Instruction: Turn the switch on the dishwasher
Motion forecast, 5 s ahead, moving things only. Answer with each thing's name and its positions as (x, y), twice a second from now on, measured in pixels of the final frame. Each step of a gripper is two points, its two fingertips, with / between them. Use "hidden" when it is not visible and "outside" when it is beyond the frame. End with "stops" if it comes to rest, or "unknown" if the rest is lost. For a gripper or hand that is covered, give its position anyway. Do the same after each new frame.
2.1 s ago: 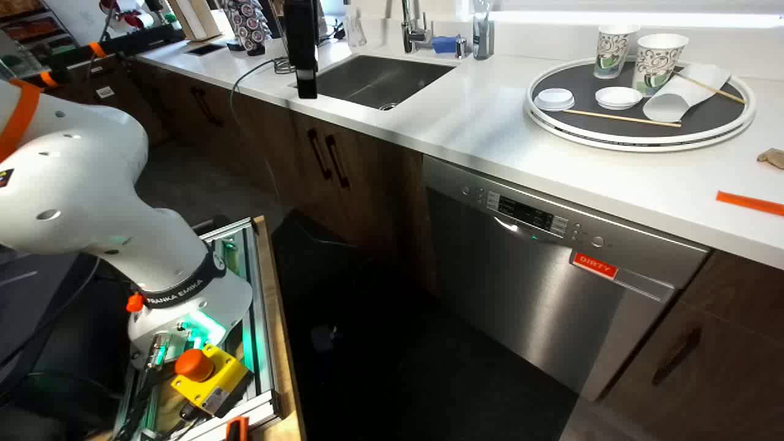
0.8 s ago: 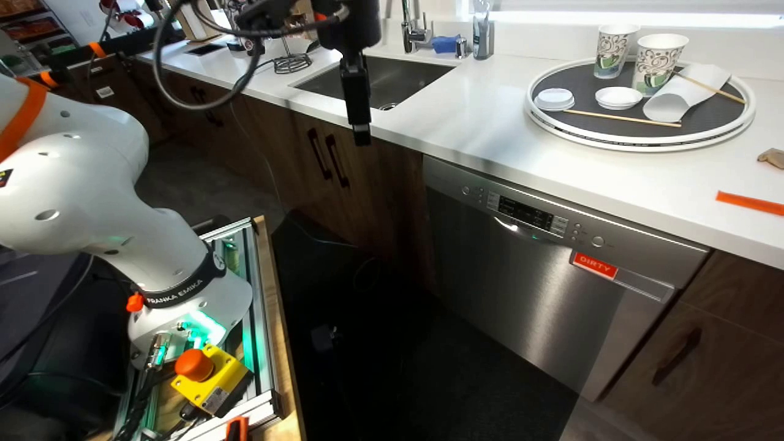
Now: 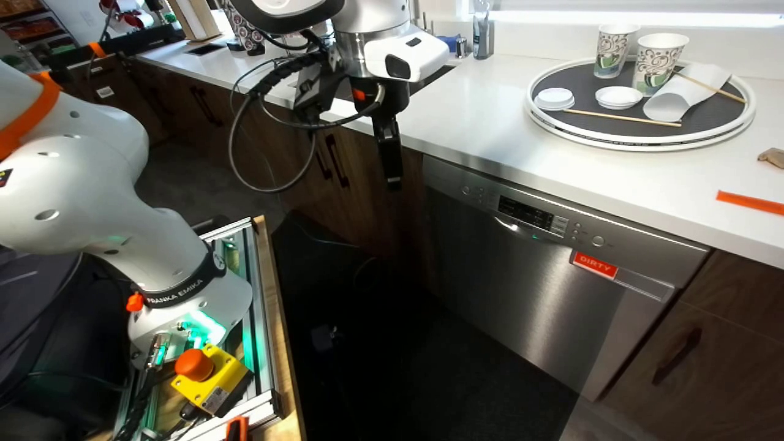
gripper: (396, 190)/(389, 159) (403, 188)/(392, 158) (447, 197)/(425, 172) (454, 201)/(429, 177) (454, 202)/(430, 177) (463, 207)/(437, 183) (464, 210)/(438, 188) (464, 221)/(439, 198) (470, 221)/(444, 199) (481, 211)/(456, 194) (473, 208)/(464, 202)

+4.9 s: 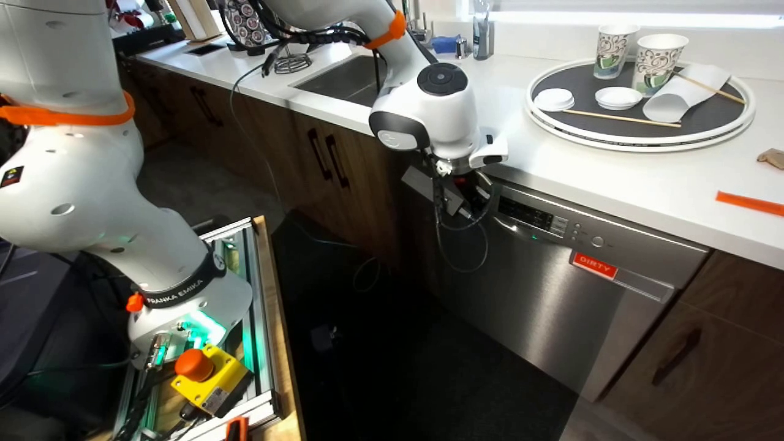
gripper: (475, 210)/(462, 201) (471, 197)/(471, 197) (474, 195)/(474, 195) stops

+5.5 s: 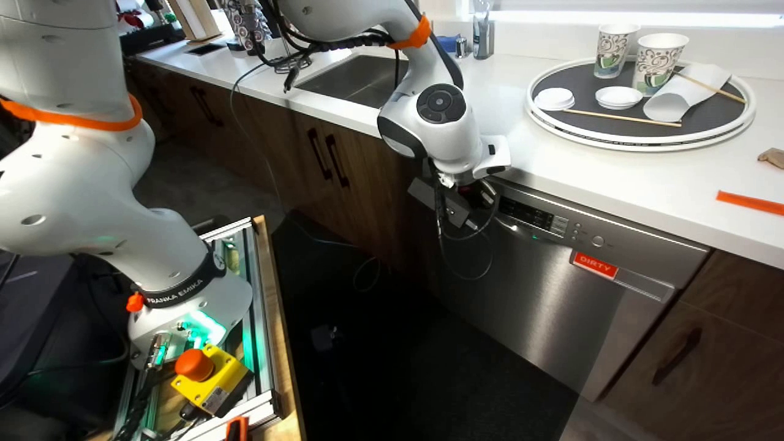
gripper: (475, 206)/(475, 206) (483, 210)/(483, 210) (490, 201)/(490, 201) stops

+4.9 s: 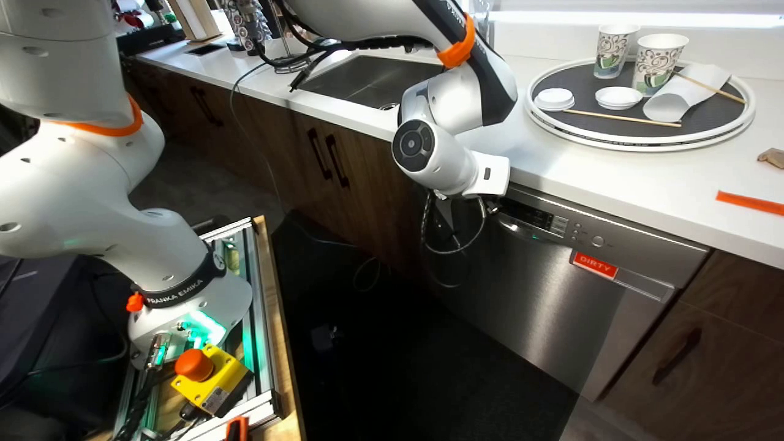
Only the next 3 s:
gripper: (493, 199)/(493, 198) (493, 199)/(493, 199) (491, 202)/(491, 201) (481, 211)/(481, 210) (461, 231)/(461, 231) (457, 246)/(446, 232) (453, 248)/(430, 223)

